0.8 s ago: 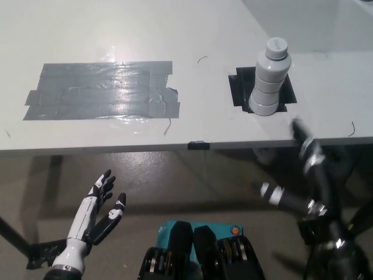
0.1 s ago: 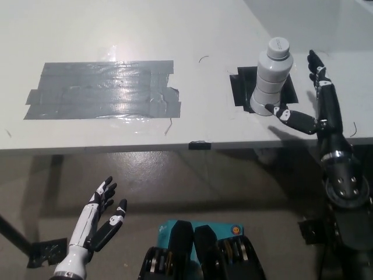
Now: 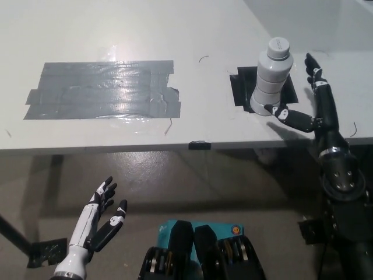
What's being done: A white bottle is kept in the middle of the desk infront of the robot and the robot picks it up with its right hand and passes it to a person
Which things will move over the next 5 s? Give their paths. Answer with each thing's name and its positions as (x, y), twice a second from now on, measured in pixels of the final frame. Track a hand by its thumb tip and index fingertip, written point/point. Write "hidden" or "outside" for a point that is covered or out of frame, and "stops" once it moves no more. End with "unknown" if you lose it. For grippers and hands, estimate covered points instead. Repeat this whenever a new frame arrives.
white bottle: (270, 78) (270, 78) (269, 67) (266, 65) (217, 63) (203, 68) (200, 71) hidden hidden hidden hidden
left robot hand: (124, 201)/(111, 177) (124, 201)/(111, 177) (123, 201)/(111, 177) (122, 194)/(111, 169) (123, 193)/(112, 167) (122, 192)/(112, 167) (119, 192)/(112, 166) (118, 193)/(112, 166) (117, 193)/(112, 167) (117, 196)/(112, 170) (117, 196)/(111, 170)
right robot hand: (265, 107)/(308, 54) (252, 101)/(290, 55) (250, 83)/(273, 62) (251, 75)/(268, 66) (203, 74)/(219, 60) (190, 80)/(205, 63) (187, 84)/(202, 65) (189, 77)/(205, 54) (197, 93)/(217, 61) (225, 141)/(250, 97) (247, 187)/(278, 142)

